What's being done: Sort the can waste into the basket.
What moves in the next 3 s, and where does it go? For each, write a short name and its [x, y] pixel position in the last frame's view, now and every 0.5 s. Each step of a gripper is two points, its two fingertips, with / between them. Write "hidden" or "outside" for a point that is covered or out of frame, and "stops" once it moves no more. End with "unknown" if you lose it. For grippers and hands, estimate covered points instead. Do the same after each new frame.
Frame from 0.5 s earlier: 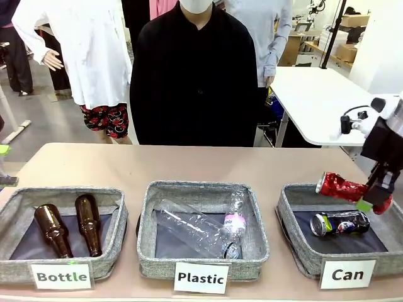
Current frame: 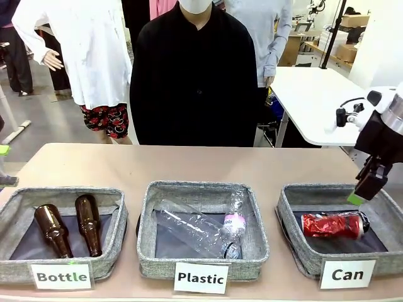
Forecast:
crushed red can: [332, 226] [334, 237] [336, 247] stops
robot's right gripper: [361, 183]/[353, 201] [353, 173]/[339, 196] [324, 173]/[306, 166] [356, 145]/[357, 113] [346, 146]/[345, 116] [352, 145]/[352, 115] [352, 146]/[351, 115]

